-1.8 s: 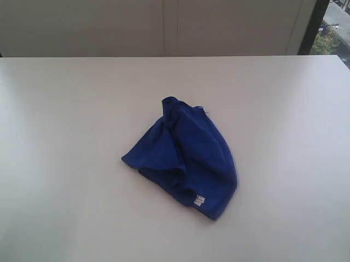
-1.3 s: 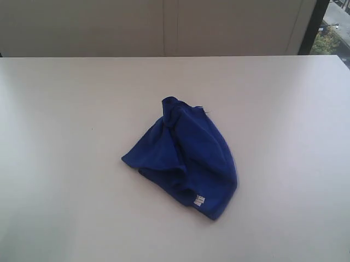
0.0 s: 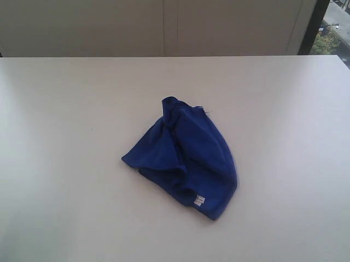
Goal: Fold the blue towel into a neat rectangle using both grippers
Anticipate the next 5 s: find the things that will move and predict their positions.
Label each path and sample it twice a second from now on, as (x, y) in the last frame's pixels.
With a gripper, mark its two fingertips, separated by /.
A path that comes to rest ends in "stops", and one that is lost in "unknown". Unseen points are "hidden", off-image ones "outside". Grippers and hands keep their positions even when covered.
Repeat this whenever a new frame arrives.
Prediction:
blue towel: (186, 157) (186, 157) (186, 157) (186, 157) (186, 157) (186, 157) (186, 157) (186, 157) (187, 153) stops
robot's right gripper: outside outside (319, 110)/(319, 110) (235, 99)/(235, 99) (200, 106)/(209, 109) (194, 107)/(204, 110) (191, 111)/(200, 114) (194, 112)/(194, 112) (199, 85)/(199, 85) (224, 96)/(225, 96) (230, 104)/(231, 104)

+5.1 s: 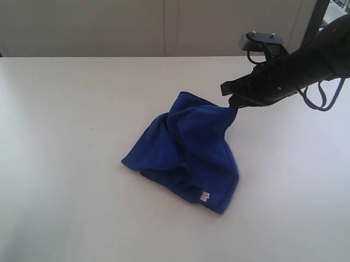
blue towel: (189, 151) (189, 151) (189, 151) (189, 151) (189, 151) (189, 151) (189, 151) (190, 149) (180, 151) (172, 163) (174, 183)
robot's left gripper: outside outside outside (90, 148)/(92, 146) (105, 167)/(120, 151) (121, 168)/(134, 152) (128, 161)/(130, 159) (125, 158)/(126, 156) (77, 98)/(79, 98) (13, 64)/(15, 65) outside
robot's right gripper: (231, 104)/(231, 104) (231, 104)/(231, 104) (231, 104)/(231, 104) (231, 104)/(231, 104) (231, 103)/(232, 103) (232, 101)/(232, 101) (232, 101)/(232, 101) (232, 100)/(232, 100) (261, 67)/(261, 67) (335, 35)/(335, 35) outside

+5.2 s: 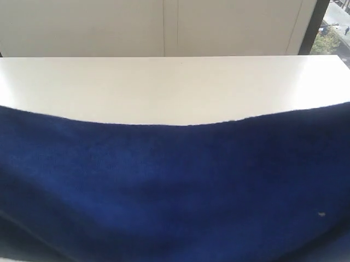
blue towel: (175, 191) (176, 218) (167, 199) (168, 183) (169, 171) (171, 167) stops
robot's left gripper: outside outside outside/(1, 123) (18, 105)/(21, 104) (34, 108)/(36, 108) (30, 110)/(46, 109) (22, 97)/(47, 95) (14, 136)/(16, 136) (3, 194)/(5, 194) (5, 205)/(7, 204) outside/(2, 208)
robot's right gripper: outside outside (303, 106)/(303, 106) (303, 93)/(304, 93) (297, 94)/(297, 94) (290, 97)/(303, 97) (310, 94)/(326, 93) (319, 139)/(319, 139) (322, 177)/(322, 177) (324, 193)/(324, 193) (339, 203)/(339, 203)

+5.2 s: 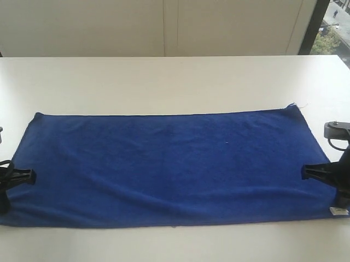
blue towel: (172, 168) (172, 169) (172, 169) (172, 169) (172, 169) (172, 169) (178, 169) (185, 169) (192, 168) (235, 166) (223, 163)
robot's left gripper: outside/(1, 209) outside (1, 189)/(3, 189) outside outside stops
robot's right gripper: (342, 206)/(342, 206) (341, 206)/(342, 206) (342, 174)/(342, 174) (333, 126)/(333, 126) (347, 118)/(347, 118) (315, 143)/(329, 143) (307, 152)/(327, 150) (316, 154)/(317, 154) (336, 149)/(337, 149) outside (348, 107)/(349, 107)

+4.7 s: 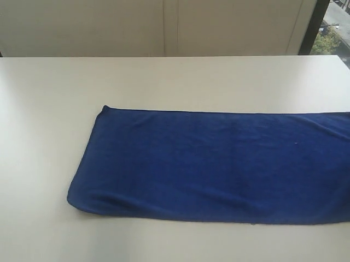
blue towel: (241, 166) (211, 161) (179, 157) (159, 158) (156, 166) (156, 166) (156, 166) (156, 166) (156, 166) (156, 166) (161, 167)
robot's left gripper: outside outside outside outside outside outside outside outside (37, 118)/(39, 117) (93, 184)/(95, 184) (91, 182)/(93, 182)
robot's right gripper: outside (309, 92)/(310, 92) (209, 73)/(210, 73) (122, 74)/(123, 74) (79, 146)/(79, 146) (62, 126)/(82, 119) (177, 116)/(177, 116) (202, 114)/(202, 114) (207, 117)/(207, 117) (204, 120)/(204, 120) (214, 137)/(214, 137)

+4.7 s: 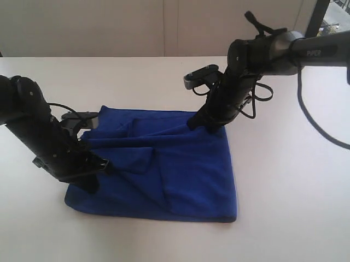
blue towel: (156, 166) (163, 168) (168, 167) (167, 166) (167, 166) (169, 168) (172, 169) (172, 169) (172, 169) (171, 167) (171, 166)
robot's left gripper: (92, 188)/(94, 188) (94, 178)/(95, 178) (104, 148)/(106, 149) (90, 139)/(92, 139) (103, 173)/(105, 173) (96, 156)/(98, 156) (105, 138)/(107, 138) (96, 122)/(98, 123) (101, 168)/(103, 169) (98, 166)/(100, 167) (98, 155)/(100, 156)
robot's right gripper: (208, 130)/(208, 130) (220, 143)/(220, 143) (243, 170)/(244, 170) (235, 125)/(235, 125) (226, 135)/(226, 135) (241, 161)/(241, 161) (241, 182)/(241, 182) (229, 134)/(229, 134) (228, 146)/(228, 146) (230, 155)/(230, 155) (237, 166)/(237, 166)

